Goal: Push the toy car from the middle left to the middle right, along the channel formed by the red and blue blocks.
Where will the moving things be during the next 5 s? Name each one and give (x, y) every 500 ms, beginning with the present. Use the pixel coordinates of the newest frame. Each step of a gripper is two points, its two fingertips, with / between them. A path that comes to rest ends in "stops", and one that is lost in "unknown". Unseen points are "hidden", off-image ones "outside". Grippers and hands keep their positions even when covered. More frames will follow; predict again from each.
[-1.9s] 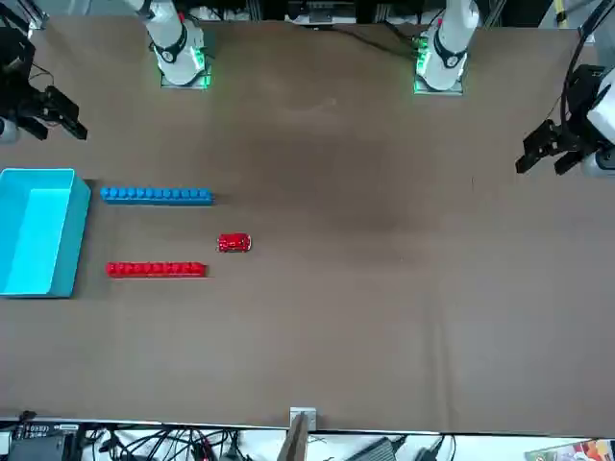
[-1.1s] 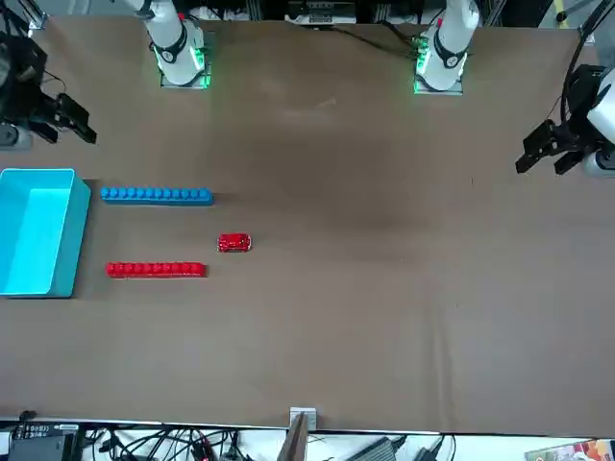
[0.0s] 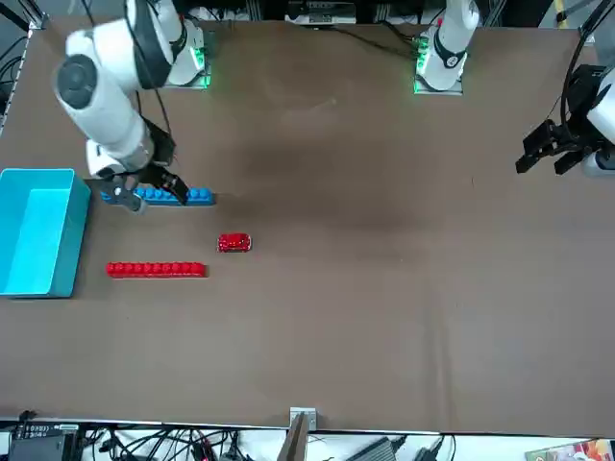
red toy car: (234, 243) (234, 243) (234, 243) (234, 243) (234, 243) (234, 243) (234, 243) (235, 243) (237, 244) (243, 247) (250, 250)
left gripper: (183, 204)/(186, 201) (206, 223)/(209, 220) (214, 237)/(219, 235) (216, 250)/(221, 248) (217, 254)/(222, 252) (219, 255)/(223, 254) (219, 255)/(224, 254) (219, 254)/(224, 253) (220, 254)/(225, 253) (226, 256)/(230, 255) (233, 259)/(237, 258)

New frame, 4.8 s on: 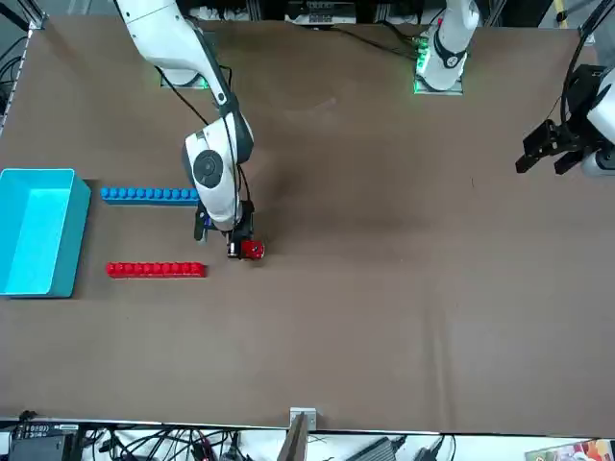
red toy car: (248, 250) (254, 252) (259, 253) (264, 254) (268, 255) (255, 254) (203, 251) (135, 247) (102, 244) stops
left gripper: (231, 258)/(235, 257) (236, 260)/(241, 259) (241, 262)/(246, 261) (246, 263)/(251, 262) (252, 264)/(257, 263) (257, 269)/(261, 269) (253, 276)/(258, 275) (241, 278)/(246, 277) (214, 277)/(219, 275) (176, 270)/(181, 267) (137, 257)/(141, 253)

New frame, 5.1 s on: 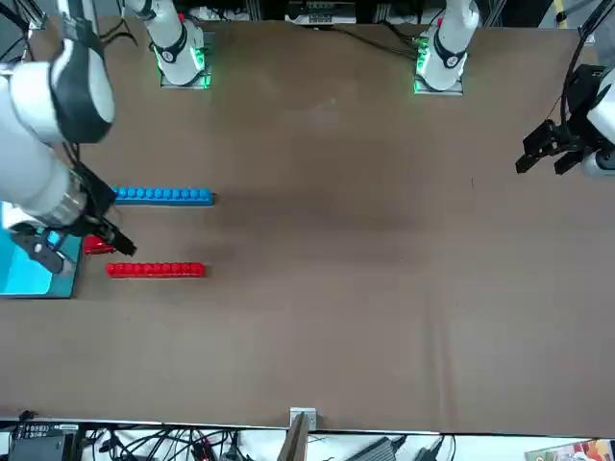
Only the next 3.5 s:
left gripper: (131, 255)/(135, 251) (104, 229)/(107, 225) (93, 208)/(96, 205) (89, 191)/(92, 187) (92, 175)/(94, 171) (91, 166)/(94, 162) (94, 162)/(97, 159) (95, 161)/(98, 158)

